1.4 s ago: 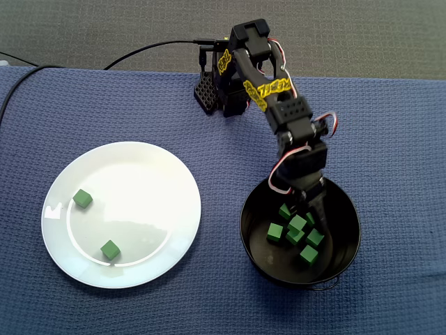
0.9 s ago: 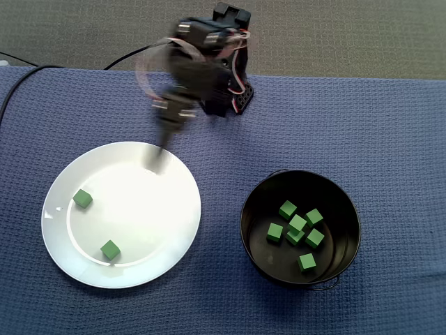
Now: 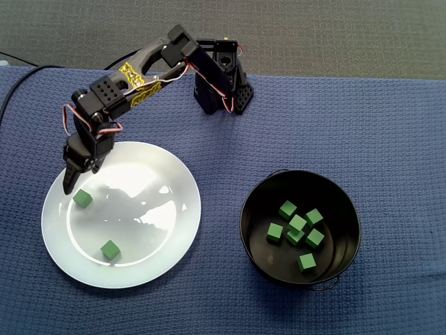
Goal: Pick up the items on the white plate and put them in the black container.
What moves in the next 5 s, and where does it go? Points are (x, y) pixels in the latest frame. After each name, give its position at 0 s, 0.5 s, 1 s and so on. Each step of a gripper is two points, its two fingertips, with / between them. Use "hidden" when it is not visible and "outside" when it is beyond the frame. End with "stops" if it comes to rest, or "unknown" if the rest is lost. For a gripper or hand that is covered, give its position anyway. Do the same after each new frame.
green cube: (83, 199) (83, 199) (84, 199) (84, 193) (196, 196) (282, 224) (299, 261) stops
green cube: (110, 250) (110, 250) (110, 250) (110, 250) (110, 250) (110, 250) (110, 250) (110, 250) (113, 248) (116, 246) (118, 244)
green cube: (307, 263) (307, 263) (307, 263) (307, 263) (307, 263) (308, 267) (310, 272) stops
gripper: (95, 172)/(76, 185) (94, 182)/(78, 193) (92, 191)/(82, 199) (88, 191)/(86, 192) (152, 181)/(152, 182) (287, 225)/(288, 227) (262, 221)/(270, 237) (124, 225)/(113, 240) (119, 231)/(107, 245) (118, 234)/(110, 243) (121, 237)/(120, 238)

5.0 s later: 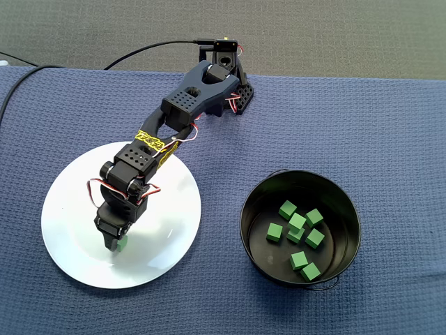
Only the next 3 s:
green cube: (118, 244) (131, 218) (277, 195) (291, 207) (284, 235) (279, 266) (279, 266)
gripper: (121, 237)/(120, 238) (129, 216)/(128, 218) (298, 180)/(300, 181) (286, 209)/(288, 210) (269, 175)/(286, 188) (225, 113)/(249, 114) (225, 120)/(247, 120)

